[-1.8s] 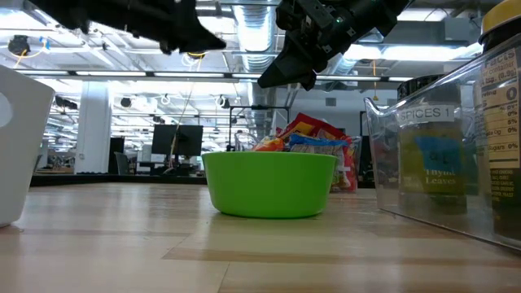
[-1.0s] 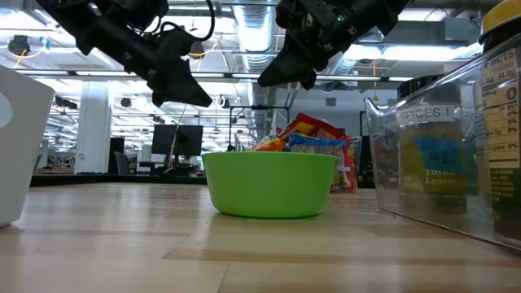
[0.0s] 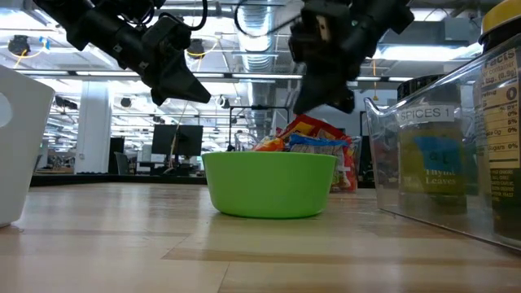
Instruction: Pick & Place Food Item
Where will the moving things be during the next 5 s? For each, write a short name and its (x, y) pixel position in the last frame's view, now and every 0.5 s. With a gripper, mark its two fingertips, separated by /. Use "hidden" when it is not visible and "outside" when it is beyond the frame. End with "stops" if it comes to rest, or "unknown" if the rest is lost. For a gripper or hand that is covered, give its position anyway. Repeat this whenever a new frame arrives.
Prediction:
robot's right gripper: (294, 110)/(295, 111) (375, 153)/(375, 153) (487, 147)/(487, 147) (505, 132)/(505, 132) outside outside outside outside outside stops

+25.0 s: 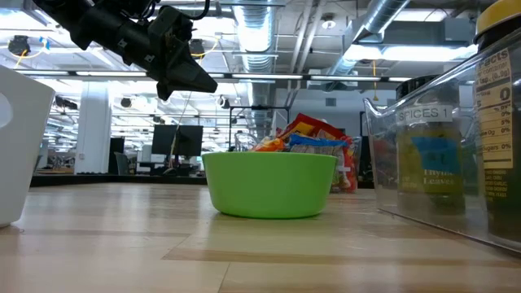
robot's right gripper: outside outside outside outside outside outside outside (511, 183)/(511, 183) (491, 156)/(491, 156) (474, 150)/(474, 150) (493, 162)/(493, 162)

